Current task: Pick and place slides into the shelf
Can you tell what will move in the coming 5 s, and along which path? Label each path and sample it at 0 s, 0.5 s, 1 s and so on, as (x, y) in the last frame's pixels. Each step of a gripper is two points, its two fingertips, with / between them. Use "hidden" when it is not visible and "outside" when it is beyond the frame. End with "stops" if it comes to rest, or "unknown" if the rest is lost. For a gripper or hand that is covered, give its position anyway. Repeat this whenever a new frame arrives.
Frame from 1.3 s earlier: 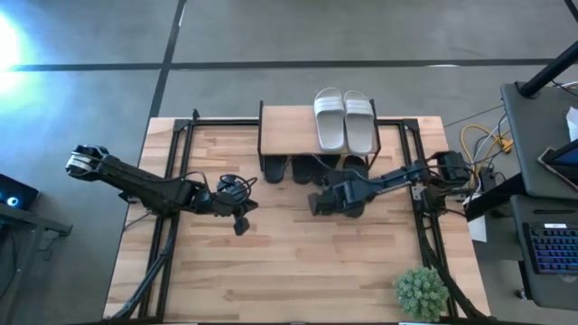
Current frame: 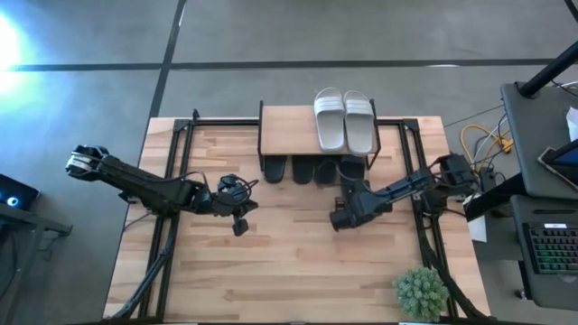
black slide sandal: (352, 172) (351, 160) stops
robot's left gripper: (258, 204)/(258, 205) (258, 205)/(258, 205) (258, 205)/(258, 205) (259, 201)/(259, 202) (274, 181)/(274, 181) (267, 193)/(266, 194) (239, 197)/(239, 198) (227, 213)/(226, 214) (220, 183)/(220, 184) (218, 179)/(218, 180) (221, 185)/(221, 185)
robot's right gripper: (361, 200)/(361, 200) (363, 184)/(363, 184) (355, 191)/(355, 191) (366, 207)/(366, 207) (351, 199)/(351, 199) (335, 201)/(335, 201) (303, 223)/(303, 223) (305, 208)/(305, 208) (364, 189)/(364, 189) (379, 187)/(379, 187) (373, 184)/(373, 184)

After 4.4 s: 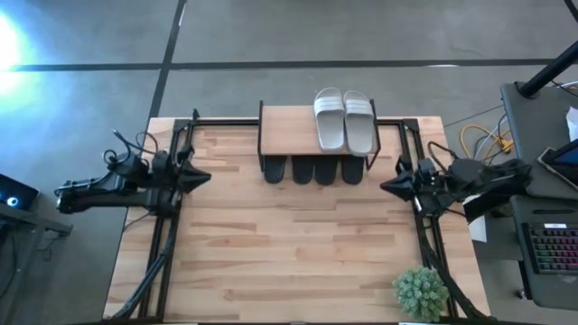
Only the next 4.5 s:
robot's left gripper: (216, 176)/(215, 177) (219, 184)/(219, 184) (225, 186)/(225, 186) stops
robot's right gripper: (379, 186)/(379, 186) (374, 185)/(374, 185) (368, 187)/(368, 187) (367, 182)/(367, 182) (368, 181)/(368, 181) (366, 186)/(366, 186) (365, 188)/(365, 188) (365, 194)/(365, 194) stops

